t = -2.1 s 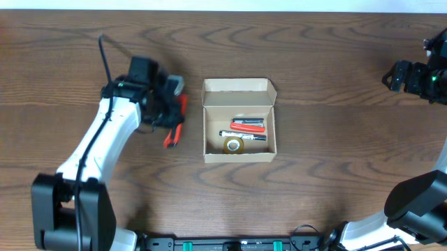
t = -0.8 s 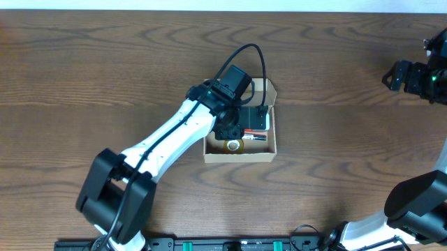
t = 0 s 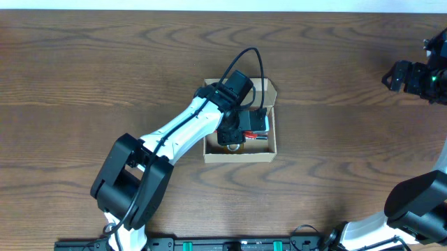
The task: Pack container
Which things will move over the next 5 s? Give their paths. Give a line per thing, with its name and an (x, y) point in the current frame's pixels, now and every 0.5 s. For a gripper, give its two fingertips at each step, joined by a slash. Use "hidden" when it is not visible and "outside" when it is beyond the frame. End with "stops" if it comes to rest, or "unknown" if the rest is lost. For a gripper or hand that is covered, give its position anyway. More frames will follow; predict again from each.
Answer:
robot's left gripper: (245, 126)/(245, 142) (222, 82)/(233, 108) (151, 71)/(161, 74) (166, 83)/(170, 82) (175, 89)/(178, 87) (180, 98)/(182, 96) (182, 92)/(184, 90) (190, 89)/(192, 87) (195, 91)/(196, 88) (195, 95)/(196, 93) (203, 98)/(204, 97)
robot's right gripper: (386, 79)/(422, 88) (384, 77)/(418, 86) (374, 82)/(374, 82) (324, 95)/(324, 95) (291, 101)/(291, 101) (284, 102)/(284, 102) (280, 95)/(280, 95) (278, 92)/(278, 92) (278, 93)/(278, 93) (272, 100)/(272, 100) (265, 102)/(265, 102)

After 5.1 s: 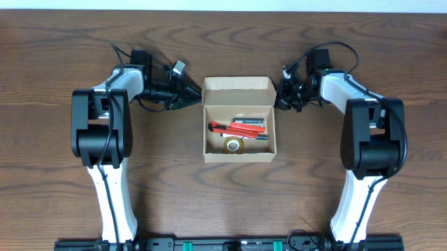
cardboard box with hinged lid: (240, 119) (239, 116) (238, 113) (237, 108) (238, 107) (239, 116) (240, 128) (240, 132) stops
robot's left gripper: (204, 98)/(205, 96) (206, 96)/(207, 94) (209, 96)/(210, 95) (209, 92)/(210, 91) (208, 82)/(210, 81) (219, 80)/(220, 79) (216, 111)/(218, 110) (205, 124)/(208, 125) (182, 115)/(188, 118) (148, 108)/(179, 119) (119, 107)/(158, 115)
robot's right gripper: (265, 102)/(265, 102) (264, 99)/(264, 99) (260, 97)/(260, 97) (257, 96)/(257, 96) (259, 90)/(259, 90) (258, 90)/(258, 90) (265, 88)/(265, 88) (272, 105)/(272, 105) (296, 99)/(296, 99) (277, 84)/(282, 83) (240, 115)/(257, 108)

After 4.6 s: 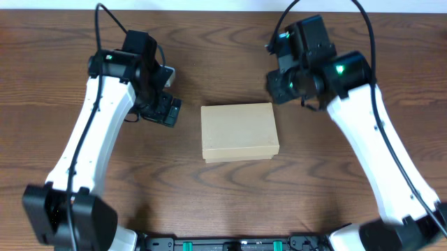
robot's left gripper: (144, 107)/(176, 118) (117, 109)/(156, 117) (118, 112)/(156, 118) (118, 112)/(156, 118) (118, 112)/(156, 118) (100, 80)/(140, 82) (103, 134)/(141, 131) (85, 157)/(126, 150) stops
robot's right gripper: (264, 90)/(282, 84) (240, 121)/(249, 117) (247, 143)/(247, 143) (250, 152)/(250, 152) (239, 147)/(258, 141) (306, 79)/(341, 88) (333, 100)/(366, 113) (328, 151)/(361, 163) (324, 156)/(358, 167) (323, 156)/(358, 167) (328, 132)/(372, 133)

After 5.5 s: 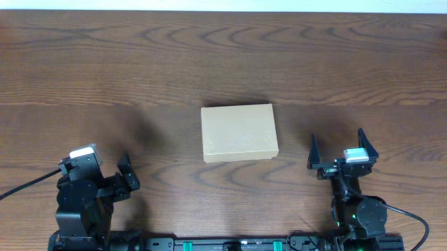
robot's left gripper: (85, 158)/(126, 151) (85, 158)/(126, 151) (85, 158)/(126, 151) (85, 158)/(126, 151) (85, 158)/(126, 151) (85, 158)/(126, 151) (85, 158)/(126, 151) (85, 158)/(126, 151) (78, 149)/(120, 141) (95, 136)/(136, 135) (109, 138)/(148, 141)
robot's right gripper: (313, 135)/(355, 130) (311, 141)/(350, 138) (310, 142)/(349, 137) (310, 142)/(349, 137) (310, 142)/(349, 137) (318, 139)/(357, 139) (326, 136)/(364, 142) stops

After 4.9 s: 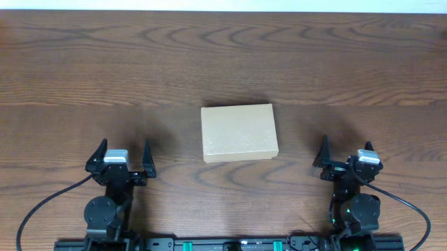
robot's right gripper: (326, 136)/(364, 142) (326, 136)/(364, 142) (326, 136)/(364, 142) (326, 136)/(364, 142) (326, 136)/(364, 142) (328, 136)/(366, 143) (336, 136)/(374, 145) (331, 136)/(369, 144) (331, 136)/(369, 144) (331, 136)/(369, 144) (324, 138)/(364, 140)

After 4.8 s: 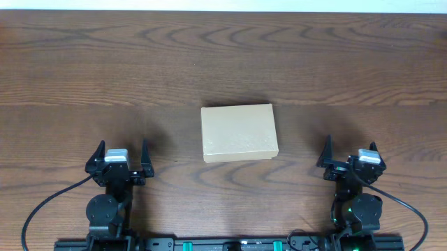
robot's right gripper: (329, 137)/(369, 143) (317, 140)/(358, 138) (319, 137)/(355, 141) (320, 136)/(354, 142) (308, 142)/(347, 137) (305, 144)/(343, 137) (313, 142)/(352, 137) (317, 140)/(356, 138) stops

